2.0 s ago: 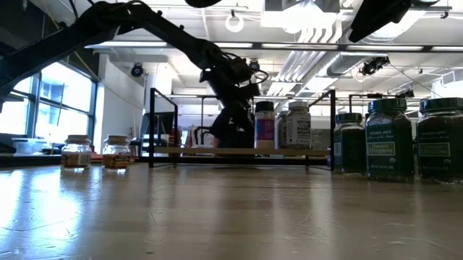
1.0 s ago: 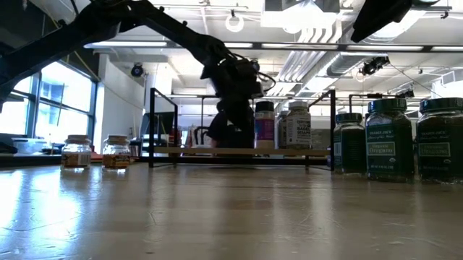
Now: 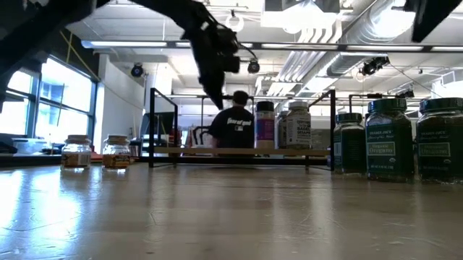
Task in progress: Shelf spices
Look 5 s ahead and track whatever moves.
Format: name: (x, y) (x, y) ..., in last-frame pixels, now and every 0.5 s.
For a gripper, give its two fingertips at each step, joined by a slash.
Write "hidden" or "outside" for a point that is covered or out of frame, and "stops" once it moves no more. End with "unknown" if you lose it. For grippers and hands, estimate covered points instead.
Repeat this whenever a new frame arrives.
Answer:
green oregano jar: (390, 140) (390, 140) (390, 140) (390, 140) (328, 132) (270, 127) (240, 135) (237, 138) (237, 138) (236, 138) (230, 108)
robot's left gripper: (220, 108)/(220, 108) (167, 65)/(167, 65) (137, 65)/(137, 65) (126, 69)/(126, 69) (127, 61)/(127, 61) (128, 64)/(128, 64) (133, 97)/(133, 97) (179, 96)/(177, 95) (242, 81)/(235, 75) (246, 117)/(238, 112) (234, 104)/(230, 98)
robot's right gripper: (423, 28)/(414, 41) (382, 53)/(380, 74) (375, 66)/(394, 81) (374, 103)/(391, 107) (373, 121)/(381, 122) (273, 106)/(270, 112) (245, 115)/(235, 116) (264, 79)/(254, 80) outside outside outside

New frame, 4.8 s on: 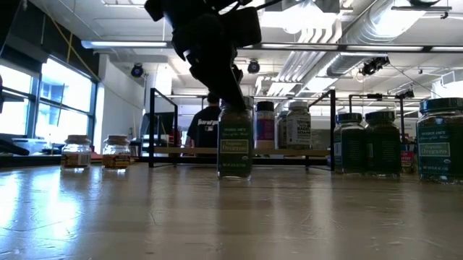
green oregano jar: (235, 138) (226, 84) (235, 111) (234, 124) (234, 129) stops
green oregano jar: (443, 141) (443, 141) (443, 141) (443, 141) (443, 141) (443, 141) (443, 141) (443, 141) (442, 140) (440, 140) (390, 112)
robot's left gripper: (245, 117)/(242, 112) (234, 55)/(234, 46) (238, 100)/(241, 97) (239, 114)/(239, 113) (238, 119)/(238, 119) (240, 119)/(241, 119) (235, 98)/(236, 96) (208, 40)/(210, 32) (181, 11)/(181, 2) (165, 6)/outside outside
robot's right gripper: outside outside outside outside outside outside outside outside/(460, 27) (428, 93)/(460, 92) (418, 131)/(447, 132) (407, 123)/(419, 130)

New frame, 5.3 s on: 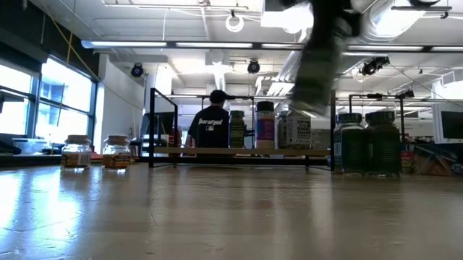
green oregano jar: (318, 69) (265, 95) (231, 111) (229, 118) (229, 127) (233, 127) (237, 127) stops
robot's left gripper: outside outside (145, 23)/(146, 14) (150, 39)/(152, 32) (151, 39)/(153, 32) (151, 39)/(152, 31) (149, 40)/(151, 32) (149, 40)/(151, 32) (149, 40)/(150, 32) (148, 41)/(149, 33) (146, 42)/(147, 34)
robot's right gripper: (319, 55)/(325, 68) (242, 85)/(242, 88) (229, 101)/(230, 101) (227, 105)/(230, 105) (230, 120)/(231, 119) (231, 121)/(233, 119) (238, 121)/(239, 115) (238, 118)/(237, 111) (238, 117)/(236, 110) (236, 115)/(236, 107) (236, 93)/(238, 86)

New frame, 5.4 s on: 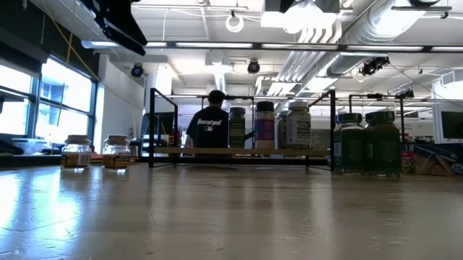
green oregano jar: (382, 144) (382, 144) (382, 144) (393, 141) (403, 140) (404, 139) (380, 139) (349, 138) (318, 138) (314, 138) (313, 134)
robot's left gripper: (146, 55)/(148, 46) (136, 66)/(138, 53) (137, 55)/(139, 41) (137, 53)/(138, 38) (137, 53)/(138, 38) (137, 53)/(138, 38) (137, 50)/(138, 36) stops
robot's right gripper: (283, 17)/(279, 20) (402, 27)/(385, 37) (381, 112)/(372, 114) (385, 106)/(381, 118) (369, 64)/(370, 92) (412, 63)/(409, 77) (414, 128)/(423, 134) (401, 88)/(394, 103) (383, 153)/(377, 152) (354, 98)/(335, 96) (341, 132)/(314, 131)

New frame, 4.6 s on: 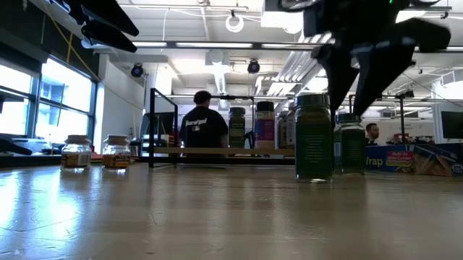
green oregano jar: (314, 138) (313, 133) (309, 132) (284, 130) (311, 140) (352, 153) (385, 163) (387, 164) (386, 164) (376, 163) (388, 163)
robot's right gripper: (355, 112)/(333, 108) (345, 119)/(318, 122) (373, 133)/(340, 137) (365, 72)/(329, 98) (262, 65)/(273, 80) (273, 100)/(274, 102) (317, 43)/(307, 52) (449, 115)/(449, 110) (413, 184)/(439, 181) (381, 178)/(406, 177) (360, 168)/(391, 177)

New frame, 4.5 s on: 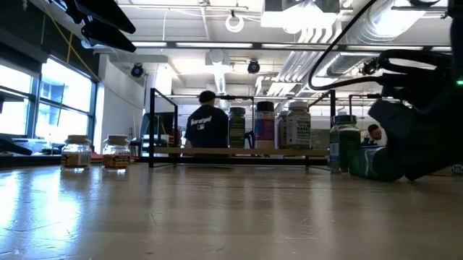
green oregano jar: (376, 163) (388, 163) (400, 163) (408, 162) (409, 162) (408, 162) (411, 156) (415, 149) (394, 134) (368, 116) (345, 105)
robot's left gripper: (137, 49)/(136, 32) (137, 49)/(136, 32) (137, 49)/(136, 32) (137, 49)/(136, 32) (137, 49)/(136, 32) (137, 49)/(136, 32) (137, 49)/(136, 32) (137, 49)/(136, 31) (139, 46)/(133, 35) (161, 26)/(156, 6) outside
robot's right gripper: (381, 178)/(406, 177) (360, 168)/(391, 177) (378, 164)/(408, 164) (432, 119)/(460, 115) (395, 145)/(426, 143) (402, 167)/(433, 163) (406, 178)/(431, 174) (432, 170)/(452, 167) (437, 67)/(449, 88) (460, 77)/(461, 105) (380, 66)/(393, 98)

